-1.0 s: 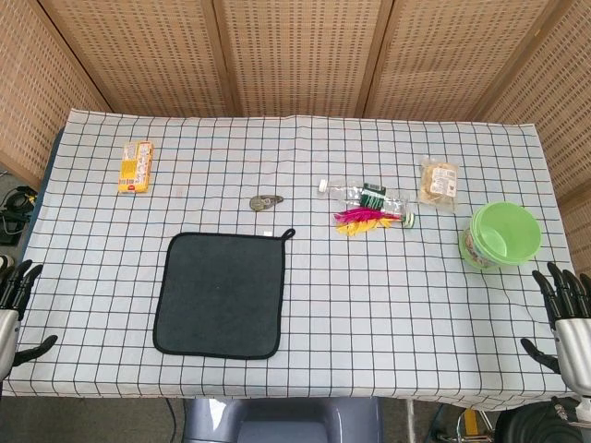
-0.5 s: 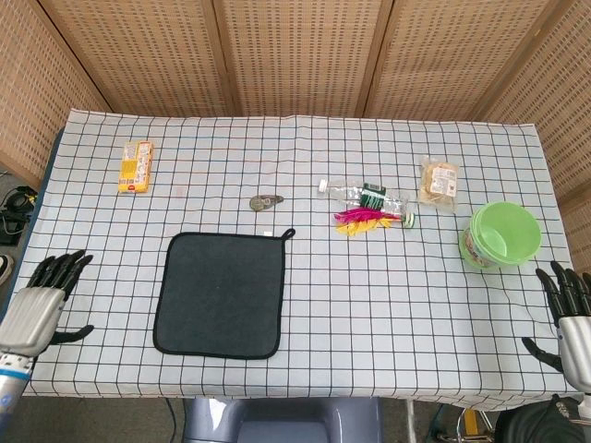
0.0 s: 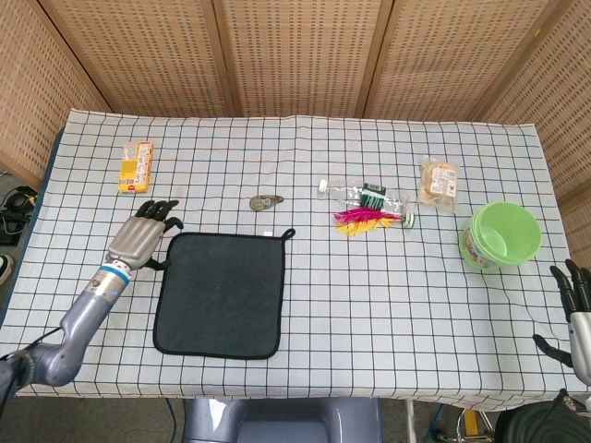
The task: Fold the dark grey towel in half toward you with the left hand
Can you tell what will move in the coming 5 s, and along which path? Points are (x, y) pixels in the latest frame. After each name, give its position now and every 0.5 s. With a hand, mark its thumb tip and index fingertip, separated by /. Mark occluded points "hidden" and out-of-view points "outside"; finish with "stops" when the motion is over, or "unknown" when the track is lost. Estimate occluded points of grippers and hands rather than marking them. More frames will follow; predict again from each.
dark grey and yellow towel: (222, 294) (222, 294) (222, 294) (222, 294) (222, 295) (222, 297) (221, 304) (219, 312) (218, 318) (218, 322) (218, 324)
left robot hand: (168, 264)/(181, 227) (216, 246)/(224, 229) (233, 246)/(239, 232) (235, 245)/(239, 234) (235, 245)/(237, 239) (233, 251)/(236, 248) (225, 276)/(229, 272) (213, 305)/(217, 301) (209, 327)/(213, 324) (214, 341)/(219, 338) (217, 350)/(221, 347)
right robot hand: (535, 337)/(552, 268) (542, 334)/(561, 265) (547, 334)/(568, 264) (549, 333)/(572, 264) (548, 333)/(570, 264) (546, 334)/(568, 264) (545, 336)/(567, 264) (547, 336)/(570, 265) stops

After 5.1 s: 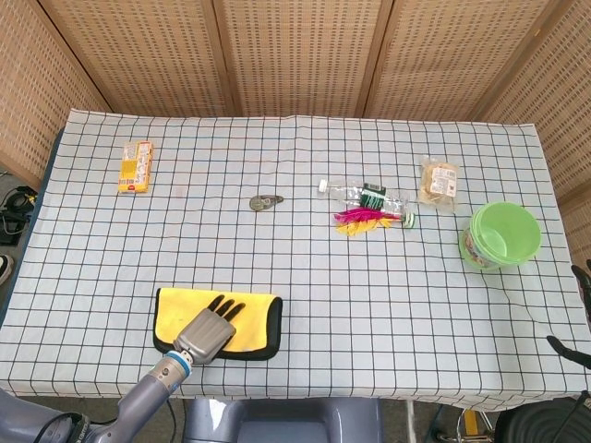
left robot hand: (217, 352)/(222, 349) (217, 356)/(223, 350) (216, 362)/(226, 351) (218, 360)/(248, 317) (209, 349)/(242, 292) (236, 366)/(272, 325) (257, 362)/(285, 334) (263, 353)/(278, 336) (262, 351)/(272, 341) (272, 363)/(278, 353) (265, 365)/(288, 326)

